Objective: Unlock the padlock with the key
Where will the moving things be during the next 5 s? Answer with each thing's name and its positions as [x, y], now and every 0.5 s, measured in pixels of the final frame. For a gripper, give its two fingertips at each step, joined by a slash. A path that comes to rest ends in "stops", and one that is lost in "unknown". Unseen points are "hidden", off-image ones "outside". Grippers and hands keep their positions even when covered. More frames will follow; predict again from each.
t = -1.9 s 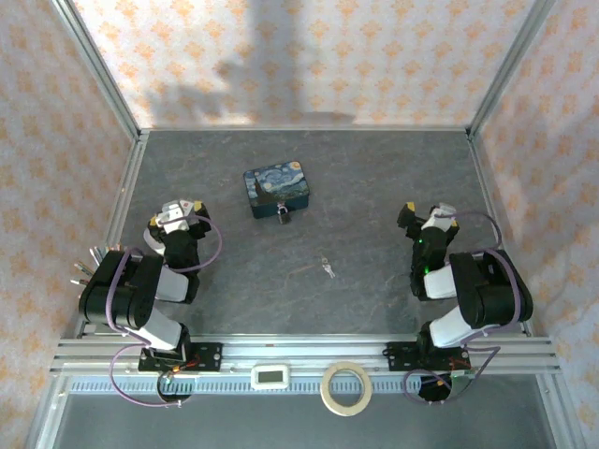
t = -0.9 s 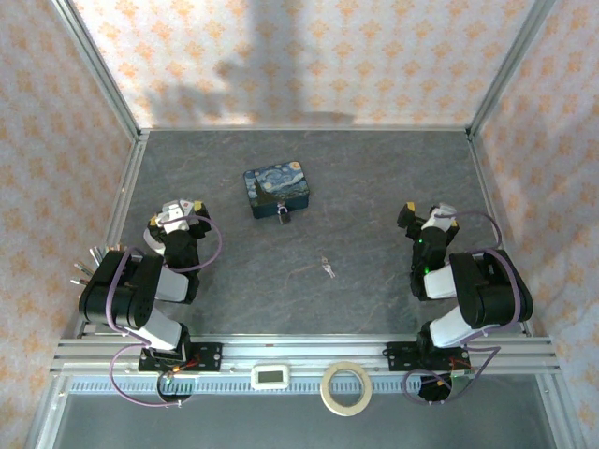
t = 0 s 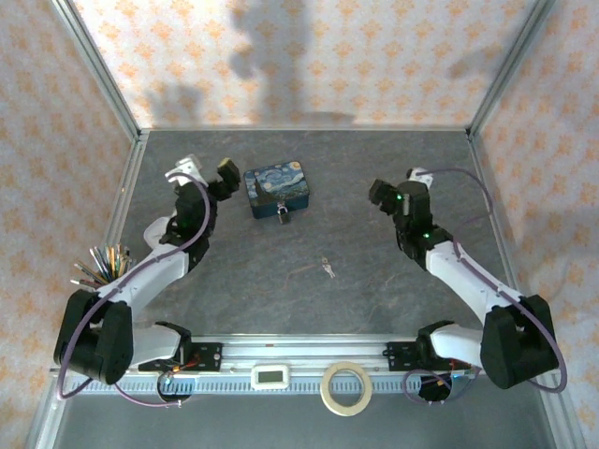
silver keys on a ring: [328, 268] [328, 268] [328, 268] [328, 268] [324, 254] [318, 232] [313, 225] [312, 219] [313, 213] stops
robot's left gripper: [196, 174]/[225, 161] [231, 195]/[258, 182] [214, 204]/[240, 189] [211, 205]/[236, 190] [231, 208]/[252, 191] [274, 209]/[285, 199] [298, 203]/[306, 197] [308, 199]/[315, 195] [304, 201]/[311, 195] [305, 198]/[309, 196] [306, 196]/[306, 196]
robot's right gripper: [381, 183]/[408, 194] [327, 238]/[345, 236] [322, 264]/[333, 262] [324, 259]/[328, 258] [330, 242]/[330, 242] [321, 223]/[321, 223] [314, 221]/[314, 221] [309, 219]/[309, 219] [314, 206]/[314, 206] [311, 209]/[311, 209] [309, 210]/[318, 204]

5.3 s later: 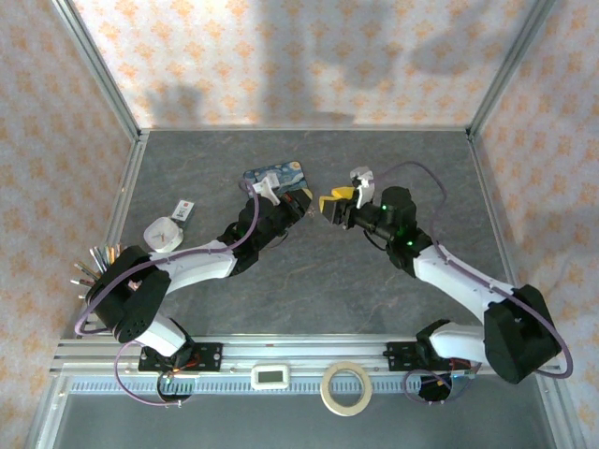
silver keys on a ring: [311, 210] [311, 209] [310, 209] [307, 212] [306, 212] [309, 204] [309, 198] [309, 201] [304, 198] [300, 195] [306, 199]
robot's left gripper: [309, 192]/[309, 192] [313, 191]/[313, 191] [311, 195]/[311, 195] [310, 193]/[311, 193] [306, 193]/[310, 190] [300, 190]/[308, 182] [301, 193]/[308, 186] [306, 192]/[307, 191] [301, 187]/[301, 187] [296, 179]/[296, 179] [304, 184]/[304, 184]
robot's right gripper: [321, 199]/[332, 192] [313, 210]/[320, 205] [312, 209]/[318, 204] [308, 213]/[311, 210] [310, 208]/[310, 208] [310, 200]/[310, 200] [310, 207]/[310, 207] [310, 208]/[310, 208] [309, 204]/[324, 194] [317, 193]/[324, 189] [308, 197]/[309, 194]

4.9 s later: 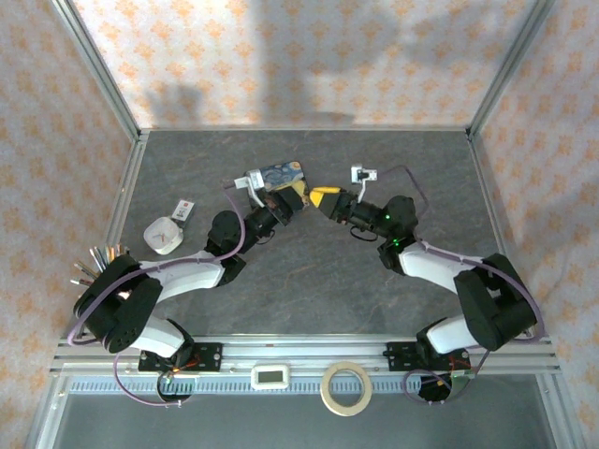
blue Starry Night tin box: [276, 189] [276, 189] [276, 189] [276, 189] [276, 189] [276, 188] [275, 187] [273, 186] [275, 189] [283, 189] [288, 189]
small black padlock: hidden hidden hidden hidden [284, 215] [285, 215] [286, 215] [290, 212] [292, 209] [295, 206] [297, 206]
silver keys on a ring: [306, 199] [305, 200] [304, 201] [305, 203] [311, 203] [320, 204] [327, 205] [326, 209] [322, 229] [313, 232] [311, 229]
robot's left gripper: [302, 183]/[302, 183] [305, 184]/[305, 184] [302, 184]/[302, 184] [279, 184]/[288, 183] [258, 214]/[273, 206] [271, 219]/[288, 212] [280, 212]/[291, 207] [288, 208]/[290, 207] [295, 212]/[296, 211] [300, 207]/[300, 206] [303, 208]/[303, 207]
robot's right gripper: [312, 194]/[313, 192] [306, 198]/[307, 196] [306, 197]/[306, 197] [308, 196]/[308, 196] [317, 203]/[317, 203] [329, 206]/[329, 206] [330, 206]/[330, 206] [331, 207]/[331, 207] [324, 229]/[324, 229] [313, 230]/[313, 230] [313, 227]/[313, 227]

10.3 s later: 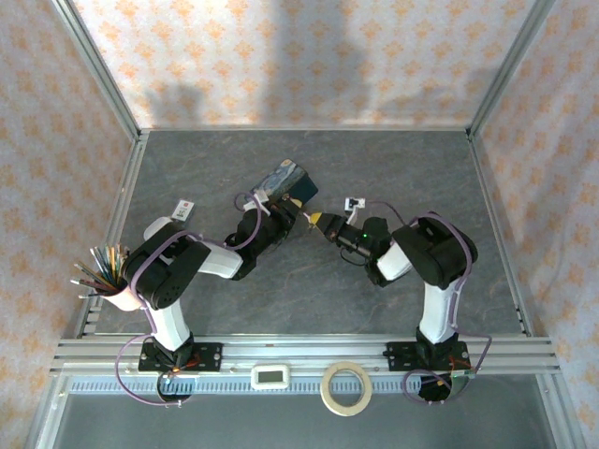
blue Starry Night tin box: [284, 188] [286, 188] [288, 189] [290, 194] [292, 195] [292, 195] [297, 196] [301, 197] stops
small black padlock: [294, 202] [294, 202] [294, 201] [295, 200] [297, 203] [297, 205] [301, 204] [305, 207] stops
robot's right gripper: [312, 217]/[312, 217] [313, 216]/[313, 216] [311, 215]/[311, 215] [309, 215]/[309, 215] [308, 212]/[308, 212] [308, 215]/[308, 215] [312, 212]/[315, 217] [321, 212]/[327, 216] [318, 220]/[323, 225] [316, 218]/[317, 221] [316, 220]/[317, 222]

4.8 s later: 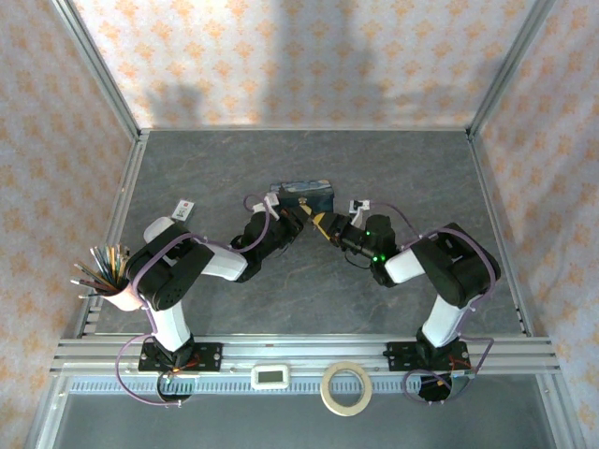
small black padlock: [306, 209] [306, 209] [305, 210] [305, 211] [302, 213] [301, 211] [306, 213] [310, 217] stops
robot's left gripper: [308, 211]/[308, 210] [307, 210]/[308, 210] [307, 213]/[308, 212] [308, 212]/[309, 211] [305, 214]/[306, 214] [304, 212]/[305, 212] [306, 219]/[307, 218] [312, 223]/[313, 222] stops
robot's right gripper: [316, 218]/[318, 222] [316, 221]/[316, 221] [315, 220]/[315, 220] [315, 220]/[315, 220] [313, 223]/[313, 223] [312, 217]/[311, 225] [320, 221]/[326, 224] [318, 229]/[326, 227] [316, 235]/[323, 232] [317, 234]/[322, 232] [315, 235]/[316, 235]

